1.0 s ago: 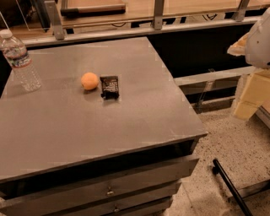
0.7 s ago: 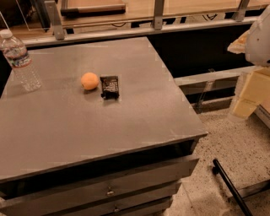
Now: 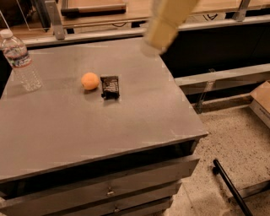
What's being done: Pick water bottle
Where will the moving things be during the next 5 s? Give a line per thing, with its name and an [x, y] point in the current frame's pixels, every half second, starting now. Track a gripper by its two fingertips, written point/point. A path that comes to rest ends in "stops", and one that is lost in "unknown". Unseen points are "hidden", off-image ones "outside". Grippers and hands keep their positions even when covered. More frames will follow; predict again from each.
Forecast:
clear plastic water bottle: [21, 62] [21, 62] [21, 62] [21, 62] [21, 62] [21, 62] [21, 62] [21, 62] [19, 63] [15, 66] [11, 67]
robot gripper: [150, 52]/[146, 0] [131, 54]/[128, 0] [112, 56]/[111, 0] [89, 65]/[92, 4] [66, 75]/[74, 17] [47, 78]/[58, 26] [27, 79]/[40, 31] [7, 81]/[21, 36] [2, 76]/[16, 43] [2, 72]/[13, 47] [0, 70]/[9, 49]

